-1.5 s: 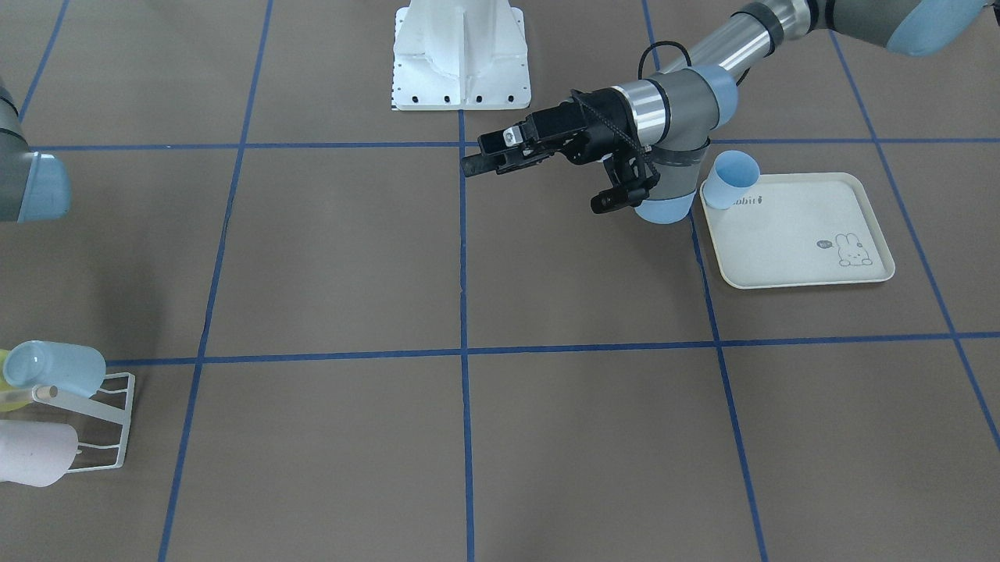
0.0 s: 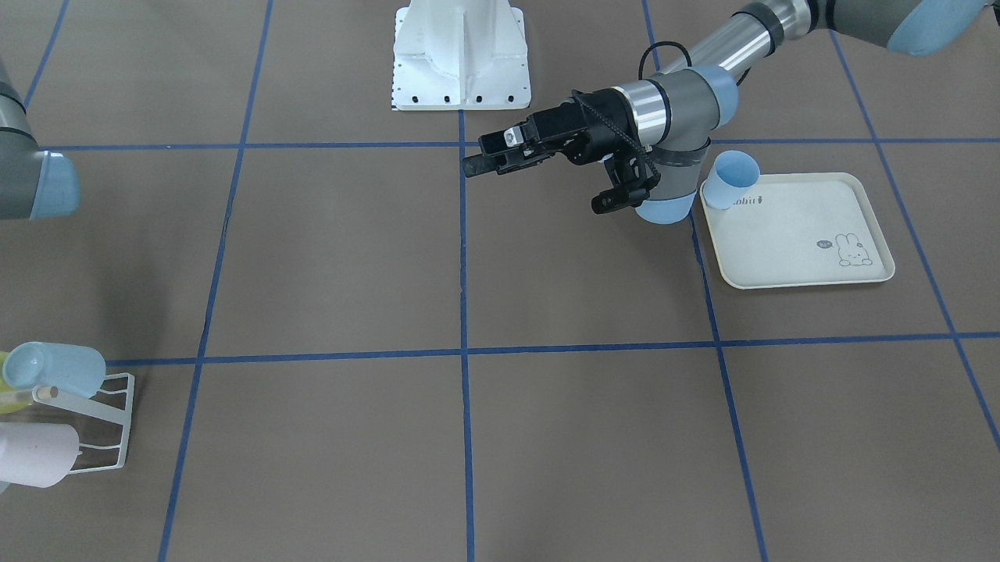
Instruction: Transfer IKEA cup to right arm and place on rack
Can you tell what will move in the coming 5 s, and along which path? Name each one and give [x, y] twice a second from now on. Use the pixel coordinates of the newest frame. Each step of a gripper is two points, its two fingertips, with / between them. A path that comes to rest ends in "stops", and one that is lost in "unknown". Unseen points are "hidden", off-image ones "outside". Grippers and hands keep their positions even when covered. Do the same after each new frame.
light blue cup: [730, 180] [730, 180] [730, 180] [730, 180] [730, 180] [730, 180] [730, 180] [730, 180] [730, 180] [723, 177] [707, 168]
robot's left gripper: [464, 168]/[480, 147] [466, 173]/[481, 149] [499, 220]/[502, 186] [612, 288]/[600, 257] [762, 310]/[730, 284] [834, 259]/[787, 245] [817, 204]/[769, 194] [795, 183]/[749, 173] [778, 180]/[737, 171] [746, 179]/[724, 175] [730, 169]/[728, 169]
robot's right gripper: outside outside [78, 403]/outside [243, 293]/[179, 291] [298, 270]/[235, 272] [313, 264]/[252, 267] stops

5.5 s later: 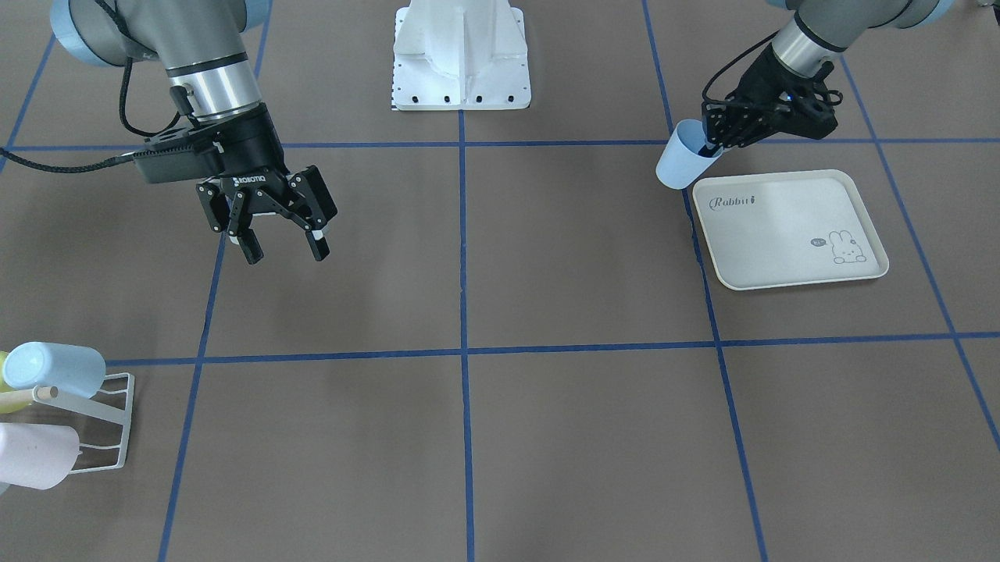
light blue cup: [686, 155] [586, 169] [501, 180] [464, 180] [481, 166] [494, 155] [503, 147] [511, 140] [511, 126] [508, 109] [495, 104]
robot's left gripper: [680, 162]/[679, 161] [584, 171]/[583, 170] [498, 196]/[497, 196] [481, 192]/[480, 191] [496, 183]/[495, 183] [500, 164]/[499, 163] [516, 168]/[516, 168] [514, 160]/[514, 160] [523, 141]/[523, 140] [501, 123]/[502, 122] [485, 110]/[486, 110]
robot's right gripper: [321, 258]/[259, 262] [323, 255]/[261, 259] [334, 235]/[278, 240] [368, 188]/[330, 202] [380, 173]/[345, 191] [392, 168]/[357, 187] [415, 156]/[378, 179] [443, 135]/[416, 156] [453, 119]/[434, 141] [458, 113]/[440, 135] [464, 111]/[444, 132]

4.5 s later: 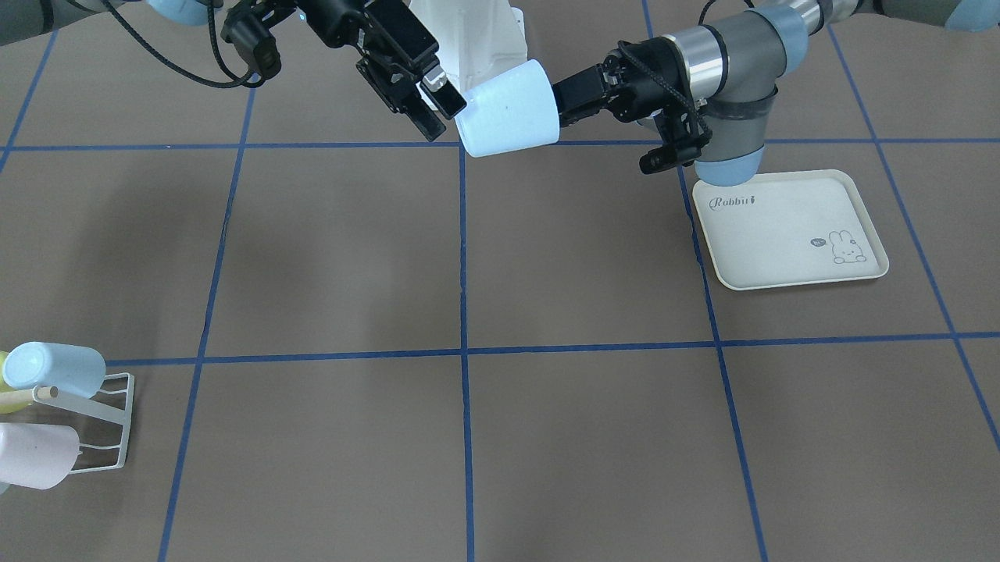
light blue cup: [508, 109] [495, 104] [482, 98] [475, 95] [475, 97] [472, 98] [399, 174] [342, 233] hidden hidden hidden
robot's left gripper: [501, 123]/[502, 122] [486, 110]/[486, 110] [477, 110]/[477, 110] [470, 108]/[470, 107] [468, 112]/[469, 107] [469, 116]/[474, 104] [478, 138]/[483, 128] [486, 156]/[490, 148] [487, 164]/[491, 157] [488, 169]/[492, 162] [488, 174]/[492, 167]
robot's right gripper: [458, 113]/[439, 135] [464, 111]/[444, 132] [466, 109]/[446, 131] [467, 111]/[449, 131] [468, 117]/[458, 129] [466, 118]/[456, 132] [420, 187]/[407, 195] [296, 281]/[271, 283] [63, 434]/[2, 422] outside outside

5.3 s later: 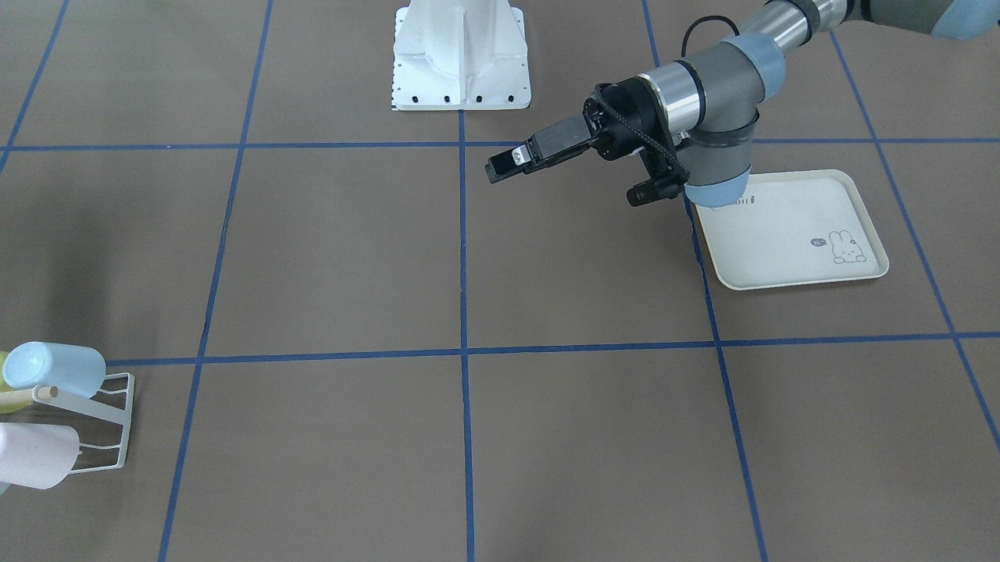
robot's left gripper: [487, 175]/[491, 168] [487, 175]/[491, 169] [486, 174]/[490, 168] [485, 174]/[489, 168] [485, 174]/[489, 168] [485, 174]/[489, 167] [544, 203]/[547, 186] [759, 274]/[741, 235] outside/[952, 262] outside outside

